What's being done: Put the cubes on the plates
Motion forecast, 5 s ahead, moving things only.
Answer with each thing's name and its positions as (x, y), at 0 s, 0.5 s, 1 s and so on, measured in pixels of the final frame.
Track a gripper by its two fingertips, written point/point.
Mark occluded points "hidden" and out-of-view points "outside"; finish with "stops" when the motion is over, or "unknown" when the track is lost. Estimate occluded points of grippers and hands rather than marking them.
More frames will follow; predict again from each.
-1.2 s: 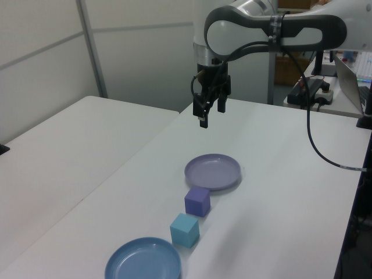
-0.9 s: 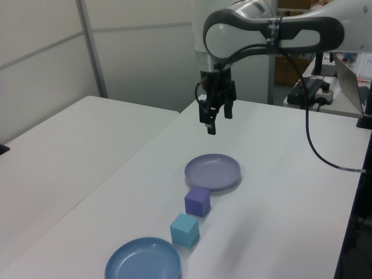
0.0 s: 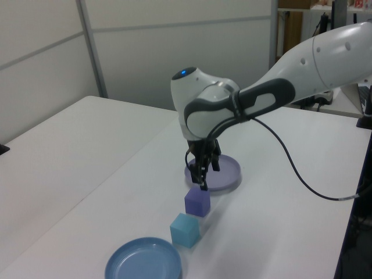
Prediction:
purple cube: (198, 202) (198, 202) (197, 199) (205, 162) (209, 167) (209, 166) (209, 166) (209, 166) hidden hidden hidden
light blue cube: (185, 230) (185, 230) (185, 230) (185, 230) (185, 230) (185, 230) (185, 230) (185, 230) (185, 229) (176, 228) (161, 233)
gripper: (217, 171)/(206, 189) (211, 191)/(199, 211) (207, 195)/(199, 209) (214, 161)/(204, 171) (220, 160)/(208, 171) (215, 154)/(198, 167) (191, 187)/(177, 205) (191, 208)/(178, 229) (192, 220)/(182, 239) (187, 205)/(178, 219) (167, 227)/(157, 243)

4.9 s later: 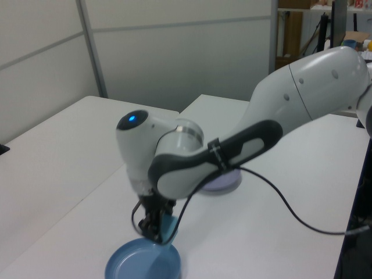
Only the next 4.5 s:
light blue cube: (163, 230) (153, 253) (151, 258) stops
gripper: (171, 221)/(161, 237) (157, 246)/(145, 265) (160, 229)/(138, 253) (196, 158)/(173, 175) (220, 125)/(203, 143) (215, 115)/(198, 131) (216, 113)/(199, 128) (230, 104)/(213, 119) (227, 109)/(210, 123) (226, 108)/(210, 123)

